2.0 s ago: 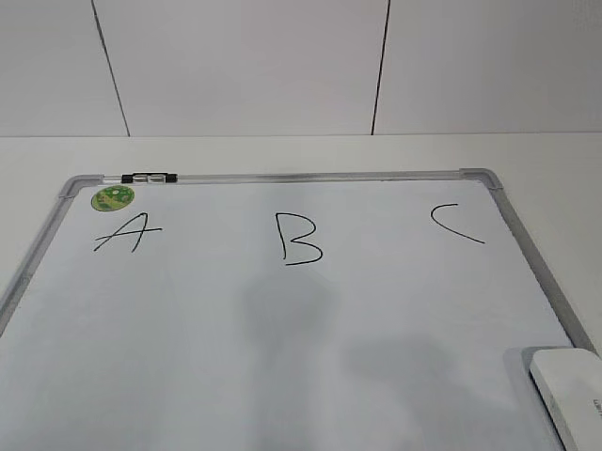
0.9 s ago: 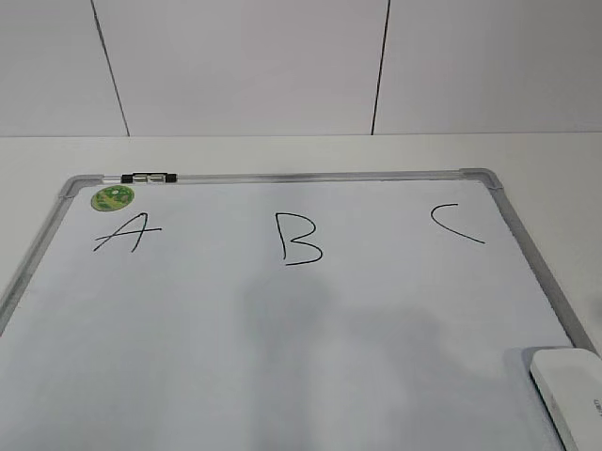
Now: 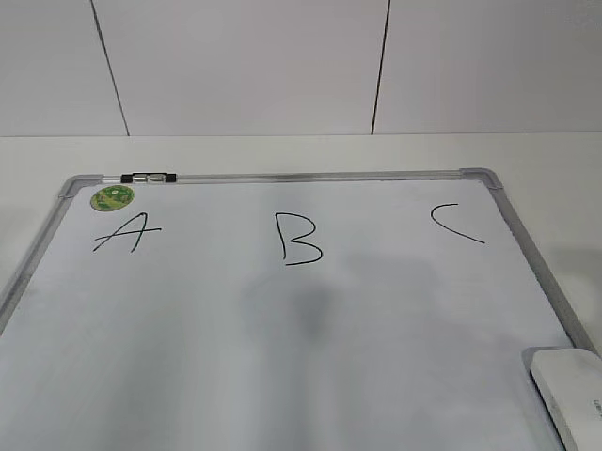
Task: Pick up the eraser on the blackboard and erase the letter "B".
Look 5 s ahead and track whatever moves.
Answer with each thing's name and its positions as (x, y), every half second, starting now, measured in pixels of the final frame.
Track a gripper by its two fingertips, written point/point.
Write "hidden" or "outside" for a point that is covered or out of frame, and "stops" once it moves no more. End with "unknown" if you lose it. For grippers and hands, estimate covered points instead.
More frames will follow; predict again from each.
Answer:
robot's left gripper: outside outside outside/(21, 244) (19, 260)/(40, 261) (27, 274)/(48, 275) (38, 273)/(41, 273) stops
robot's right gripper: outside outside outside outside outside outside outside outside (600, 434)/outside (574, 419)/outside (573, 421)/outside

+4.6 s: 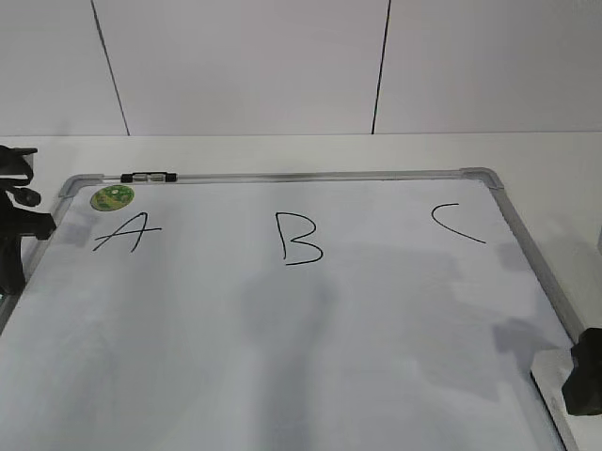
white eraser: (583, 410) (584, 411) (586, 411) (588, 410) (590, 409) (581, 366) (534, 263) (416, 204) (352, 224) (309, 242) (268, 261)
robot's right gripper: (575, 414)/outside (571, 428)/outside (565, 441)/outside (566, 443)/outside (568, 442)/outside (560, 387)/outside (515, 265)/(580, 263) (370, 202)/(420, 195) (325, 219)/(367, 209) (300, 231)/(342, 218) (217, 276)/(264, 257)

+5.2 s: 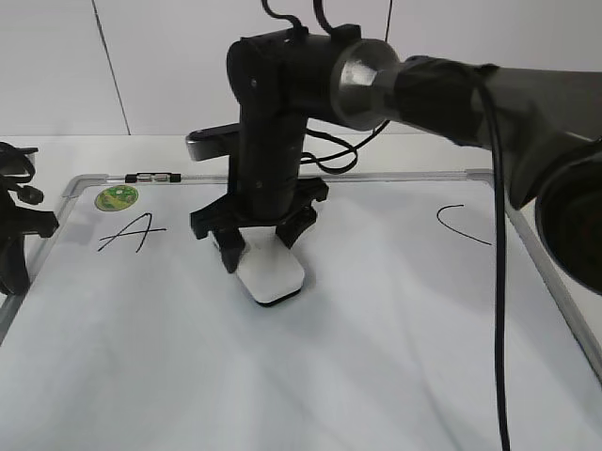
white eraser: (261, 264) (322, 233) (304, 240) (265, 261) (338, 225) (375, 165) (493, 185) (549, 234) (570, 275) (563, 277) (556, 280)
robot's left gripper: (45, 275)/(47, 275) (49, 276)/(51, 276) (48, 277)/(49, 277) (48, 278)/(49, 278) (53, 279)/(55, 279) (53, 280)/(54, 280) (51, 285)/(52, 285) stops
robot's right gripper: (233, 265)/(278, 249) (351, 209)/(392, 200) (277, 238)/(320, 225) (234, 264)/(279, 246) (333, 214)/(374, 207) (327, 164)/(371, 159) (438, 172)/(498, 164) (568, 238)/outside (532, 273)/(593, 271) (515, 262)/(572, 259) (524, 275)/(581, 271)

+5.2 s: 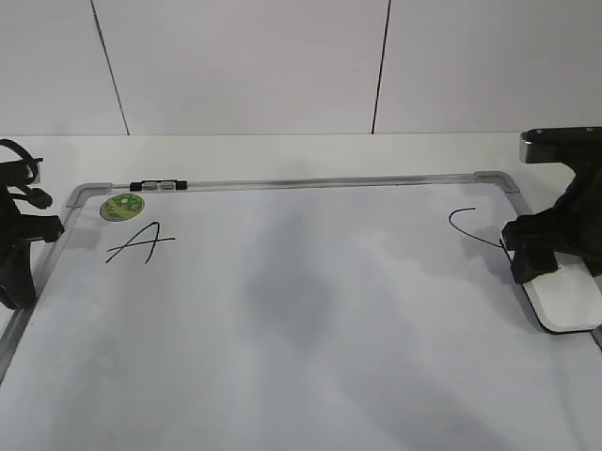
white eraser: (553, 281) (553, 286) (553, 293) stops
robot's left gripper: (51, 290)/(52, 289) (51, 289)/(53, 289) (51, 289)/(53, 289) (53, 290)/(54, 289) (53, 290)/(54, 290) (53, 290)/(54, 290) (54, 290)/(55, 290) (54, 289)/(56, 289) (53, 285)/(62, 284) (20, 226)/(40, 226) outside
robot's right gripper: (522, 278)/(578, 274) (522, 290)/(577, 284) (524, 294)/(578, 288) (526, 297)/(581, 291) (526, 297)/(581, 291) (529, 303)/(593, 295) (547, 271)/outside (552, 211)/outside (550, 156)/outside outside outside

